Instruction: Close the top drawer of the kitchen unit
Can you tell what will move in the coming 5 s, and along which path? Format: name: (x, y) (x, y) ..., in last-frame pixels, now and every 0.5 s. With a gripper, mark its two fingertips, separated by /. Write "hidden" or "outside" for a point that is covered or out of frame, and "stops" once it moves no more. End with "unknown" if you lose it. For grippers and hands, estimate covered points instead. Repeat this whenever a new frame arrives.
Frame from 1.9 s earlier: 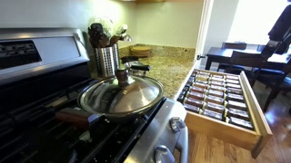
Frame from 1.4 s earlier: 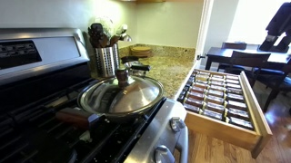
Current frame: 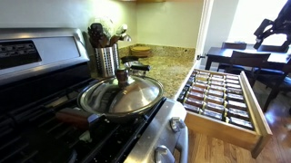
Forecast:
wooden spice drawer: (217, 102) (217, 102) (217, 102) (217, 102) (217, 102) (217, 102) (217, 102) (216, 102) (215, 102) (208, 101) (199, 99)
gripper: (280, 50)/(257, 48) (278, 59)/(253, 56) (271, 72)/(248, 69) (267, 80)/(245, 77) (268, 84)/(246, 81) (265, 94)/(244, 91) (259, 100)/(239, 97) (255, 100)/(235, 97) (254, 100)/(234, 97) (247, 99)/(228, 95) (237, 95)/(220, 91)

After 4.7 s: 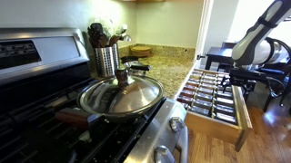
wooden spice drawer: (203, 100) (196, 99) stops
gripper: (242, 97)/(224, 93) (235, 93)/(218, 89) (232, 89)/(216, 85) (227, 80)/(211, 76) (233, 77)/(216, 74) (233, 77)/(216, 74) (233, 79)/(216, 76) (239, 82)/(222, 79) (245, 82)/(228, 78) (248, 83)/(232, 79) (235, 84)/(220, 80)

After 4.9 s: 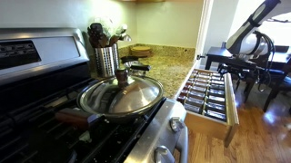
wooden spice drawer: (195, 98) (194, 98) (189, 97) (177, 95) (169, 94) stops
gripper: (237, 84)/(222, 80) (232, 85)/(217, 81) (226, 83)/(213, 79) (214, 80)/(202, 76) (206, 75)/(194, 71) (205, 74)/(193, 70) (205, 74)/(193, 70) (205, 74)/(193, 70) (205, 74)/(193, 70) (206, 72)/(195, 68) (214, 76)/(201, 72)

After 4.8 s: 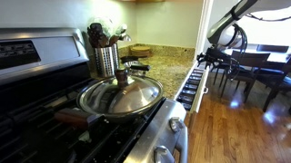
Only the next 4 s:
wooden spice drawer: (169, 93) (169, 93) (169, 93) (169, 93) (169, 93) (168, 93) (167, 93) (161, 92) (159, 91)
gripper: (210, 72)/(198, 68) (217, 82)/(205, 78) (212, 81)/(205, 78) (212, 77)/(211, 77) (212, 81)/(212, 81) (208, 81)/(208, 81) (206, 81)/(206, 81) (200, 80)/(199, 80) (204, 78)/(201, 76)

